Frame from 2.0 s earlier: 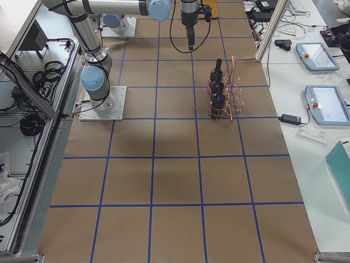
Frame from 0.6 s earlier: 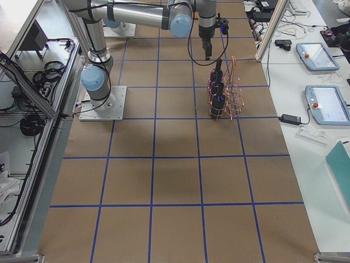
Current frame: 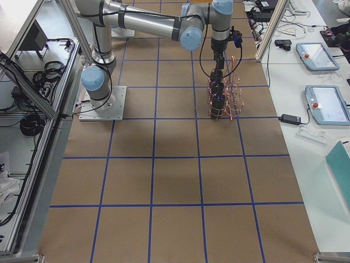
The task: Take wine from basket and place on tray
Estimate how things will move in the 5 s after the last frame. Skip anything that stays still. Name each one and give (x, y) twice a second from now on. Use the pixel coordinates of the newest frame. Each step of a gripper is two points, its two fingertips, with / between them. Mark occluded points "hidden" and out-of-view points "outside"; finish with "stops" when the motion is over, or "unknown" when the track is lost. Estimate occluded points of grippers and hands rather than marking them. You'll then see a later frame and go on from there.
dark wine bottle: (217, 90) (217, 90) (217, 90) (217, 90) (217, 90) (217, 90) (217, 90) (217, 89) (217, 87) (216, 84) (216, 81)
robot's right gripper: (216, 60)/(219, 72) (218, 66)/(220, 78) (218, 71)/(220, 82) (218, 73)/(219, 84) (218, 76)/(219, 83) (218, 77)/(218, 82) (218, 77)/(218, 82) (218, 76)/(218, 81) (217, 74)/(218, 79) (216, 72)/(217, 76) (216, 68)/(216, 72)

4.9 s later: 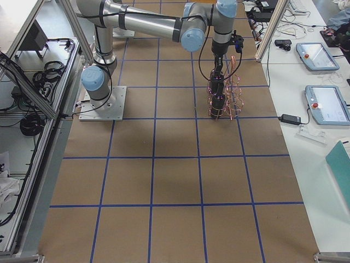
dark wine bottle: (216, 82) (214, 78) (211, 73) (202, 68) (195, 62) (192, 53) (189, 45) (186, 40) (182, 35) (179, 32) (178, 31)
robot's right gripper: (216, 68)/(216, 73) (214, 64)/(215, 69) (211, 57)/(211, 61) (202, 52)/(203, 56) (196, 46)/(196, 50) (192, 37)/(191, 41) (190, 30)/(189, 33) (184, 25)/(183, 28) (180, 22)/(179, 25) (178, 19)/(177, 22) (177, 18)/(176, 21)

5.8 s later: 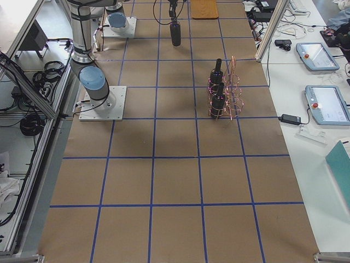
robot's left gripper: outside outside outside outside outside outside outside/(179, 4) (176, 8)/(175, 14) (175, 12)/(175, 18) (177, 14)/(177, 20) (177, 16)/(177, 21)
robot's right gripper: (174, 18)/(173, 21) (174, 19)/(173, 22) (173, 17)/(172, 23) (174, 7)/(172, 16) (181, 8)/(180, 17) (190, 22)/(191, 32) (195, 29)/(196, 41) (195, 31)/(196, 42) (193, 31)/(193, 41) (195, 27)/(194, 38) (196, 26)/(196, 37)

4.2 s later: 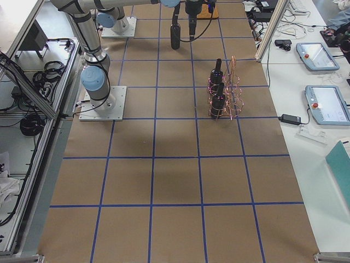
dark wine bottle: (175, 33) (175, 33) (175, 33) (176, 33) (177, 31) (185, 19) (193, 9) (200, 2) (204, 0) stops
robot's left gripper: (176, 12)/(176, 19) (177, 15)/(177, 21) (177, 16)/(177, 21) (177, 18)/(177, 21) (179, 16)/(179, 19) (187, 3)/(187, 5) outside outside outside outside outside

